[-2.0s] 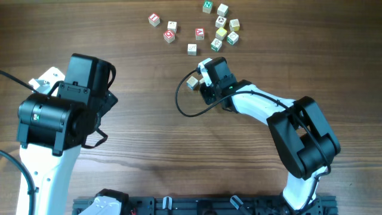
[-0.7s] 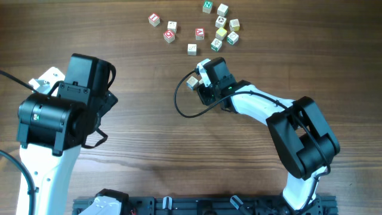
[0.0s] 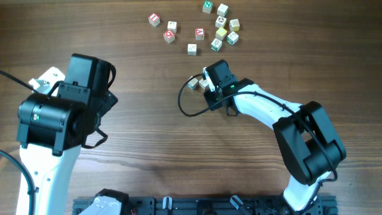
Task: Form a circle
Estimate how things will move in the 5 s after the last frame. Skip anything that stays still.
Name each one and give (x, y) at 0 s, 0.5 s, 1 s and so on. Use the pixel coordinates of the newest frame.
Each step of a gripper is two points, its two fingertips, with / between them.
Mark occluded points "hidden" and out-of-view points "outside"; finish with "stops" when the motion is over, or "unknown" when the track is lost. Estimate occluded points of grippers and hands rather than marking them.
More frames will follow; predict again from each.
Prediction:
robot's right gripper: (212, 98)/(217, 96) (218, 97)/(218, 97) (211, 96)/(211, 96) (209, 87)/(210, 87) (209, 87)/(209, 87) (209, 86)/(209, 86) (208, 87)/(208, 87) (208, 88)/(208, 88) (208, 90)/(209, 91) (204, 71)/(204, 71) (200, 60)/(200, 60)

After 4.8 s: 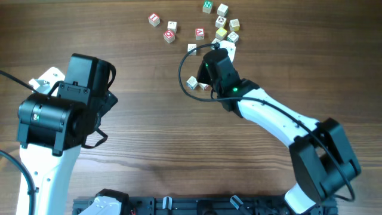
robot's right gripper: (206, 64)/(207, 64) (196, 65)/(197, 65) (195, 70)/(195, 70) (195, 74)/(195, 74) stops

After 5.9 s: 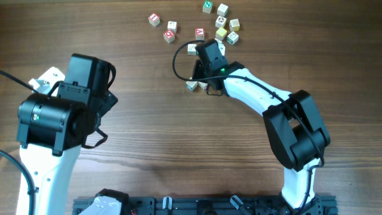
robot's right gripper: (201, 71)/(201, 71) (204, 73)/(204, 73) (204, 73)/(205, 73) (212, 78)/(212, 78) (212, 79)/(213, 79) (207, 70)/(207, 70) (202, 70)/(203, 70) (200, 74)/(200, 74) (201, 75)/(201, 75) (199, 76)/(199, 76) (203, 71)/(203, 71)

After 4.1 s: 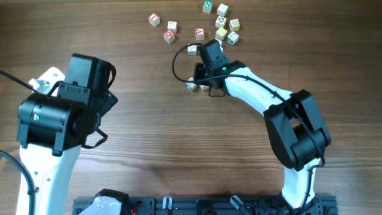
robot's right gripper: (200, 75)/(201, 75) (199, 76)/(199, 76) (205, 72)/(205, 72) (206, 74)/(207, 74) (206, 74)/(207, 74) (206, 74)/(207, 74) (206, 74)/(206, 74) (205, 74)/(206, 74) (205, 75)/(205, 75) (204, 67)/(204, 67) (208, 31)/(226, 37)

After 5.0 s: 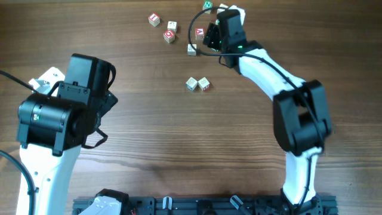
wooden block with green letter: (217, 45) hidden hidden hidden hidden hidden hidden (201, 103) stops
robot's right gripper: (208, 31)/(226, 37) (207, 37)/(219, 40) (214, 44)/(219, 45) (236, 63)/(243, 65) (197, 101)/(203, 101) (194, 101)/(201, 101) (193, 103)/(208, 102) (206, 79)/(210, 80) (218, 74)/(218, 74) (214, 77)/(215, 77) (211, 79)/(212, 79)

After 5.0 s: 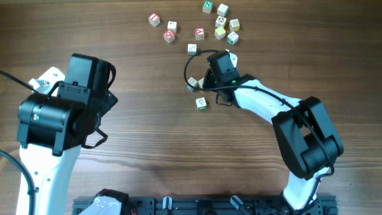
robot's right gripper: (211, 79)/(212, 79) (211, 80)/(211, 80) (213, 73)/(213, 74) (206, 64)/(207, 64) (199, 70)/(199, 70) (199, 74)/(199, 74) (199, 76)/(199, 76) (199, 76)/(199, 76) (199, 77)/(199, 77) (202, 66)/(202, 66) (215, 83)/(216, 83)

